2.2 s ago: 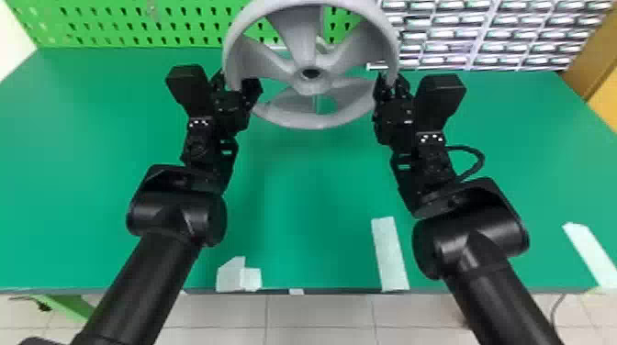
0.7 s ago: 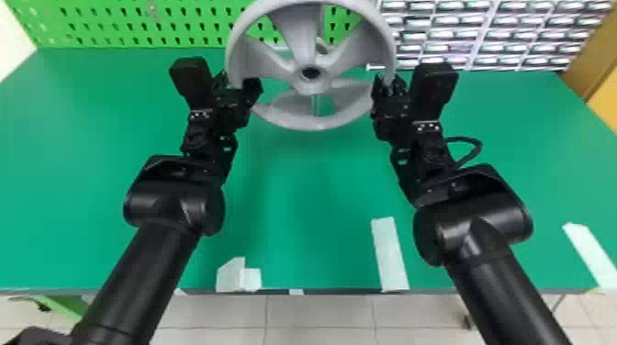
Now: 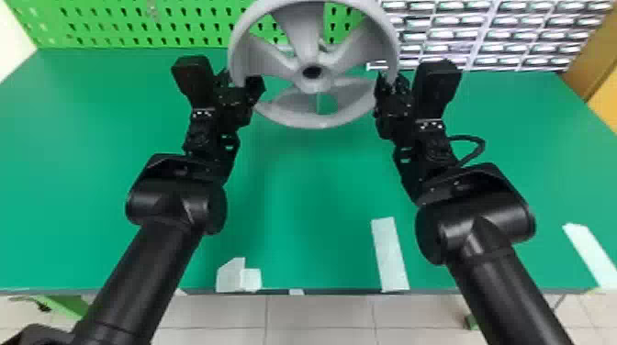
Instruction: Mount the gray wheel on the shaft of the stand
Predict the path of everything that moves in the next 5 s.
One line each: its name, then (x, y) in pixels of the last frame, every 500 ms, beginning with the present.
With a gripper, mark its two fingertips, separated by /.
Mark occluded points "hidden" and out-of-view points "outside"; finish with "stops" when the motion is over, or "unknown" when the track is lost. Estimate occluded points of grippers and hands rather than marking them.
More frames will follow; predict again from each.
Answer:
robot's right gripper: (400, 69)/(406, 69) (401, 66)/(407, 66) (399, 72)/(406, 71) (395, 74)/(402, 74) (393, 73)/(400, 73) (391, 72)/(398, 71) (387, 73)/(394, 72) (386, 71)/(392, 70) stops

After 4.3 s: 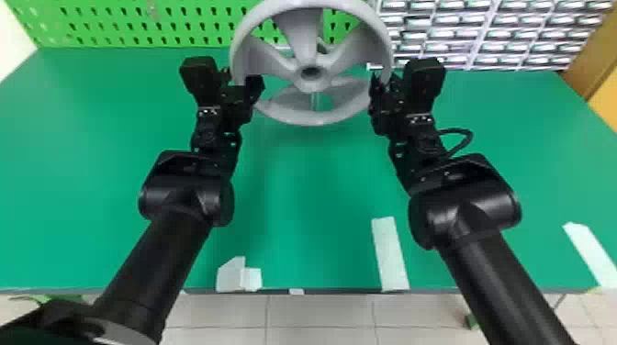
robot's left gripper: (224, 62)/(240, 60) (223, 60)/(239, 59) (221, 57)/(238, 56) (221, 60)/(240, 58) (222, 59)/(241, 58) (221, 59)/(243, 58) (217, 58)/(239, 57) (215, 59)/(238, 58) (214, 61)/(244, 59) (210, 62)/(245, 60) (211, 66)/(253, 63)
robot's right gripper: (389, 70)/(395, 69) (387, 69)/(394, 69) (384, 67)/(391, 66) (382, 66)/(389, 65) (384, 70)/(391, 69) (387, 70)/(393, 70) (386, 71)/(393, 70) (386, 70)/(393, 70) (386, 71)/(394, 70) (378, 73)/(405, 70) (384, 73)/(417, 71)

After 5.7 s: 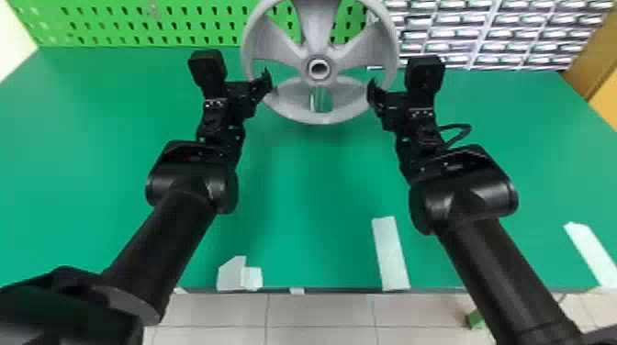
robot's left gripper: (218, 68)/(265, 66) (218, 68)/(265, 65) (215, 71)/(262, 68) (214, 73)/(261, 70) (209, 74)/(257, 71) (205, 77)/(254, 76) (195, 83)/(245, 85) (187, 91)/(237, 93) (189, 95)/(240, 98) (182, 107)/(233, 108) (175, 113)/(227, 115)
robot's right gripper: (381, 74)/(419, 72) (379, 75)/(423, 73) (379, 75)/(423, 73) (380, 73)/(424, 71) (382, 71)/(428, 69) (385, 72)/(433, 70) (390, 78)/(438, 75) (395, 82)/(444, 80) (394, 86)/(444, 84) (396, 98)/(445, 96) (402, 113)/(451, 112)

